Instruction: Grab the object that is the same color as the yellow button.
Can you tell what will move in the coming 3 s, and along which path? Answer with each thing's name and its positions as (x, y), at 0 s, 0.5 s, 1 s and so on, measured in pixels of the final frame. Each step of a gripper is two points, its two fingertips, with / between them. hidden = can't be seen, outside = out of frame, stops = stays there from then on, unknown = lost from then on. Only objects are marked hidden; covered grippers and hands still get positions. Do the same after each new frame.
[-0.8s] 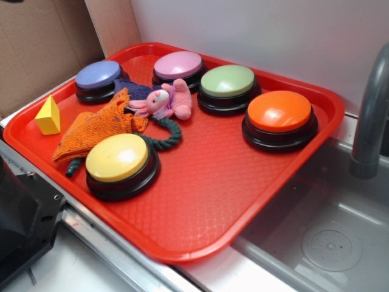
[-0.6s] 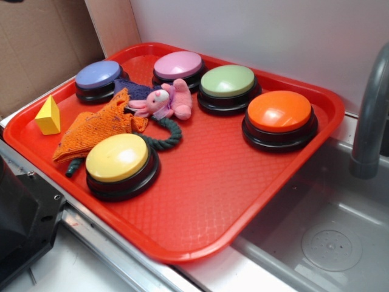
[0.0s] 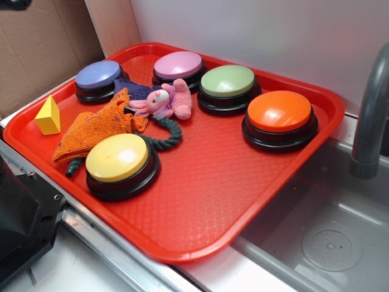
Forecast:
yellow triangular block: (49, 117) (49, 117) (49, 117) (49, 117) (46, 104) (43, 89) (41, 79)
robot's right gripper: outside/(22, 11) outside/(35, 49) (6, 91)/(51, 85) (26, 119)/(67, 114) (41, 129)/(75, 123) (43, 116)/(69, 114) (53, 73)/(79, 72)

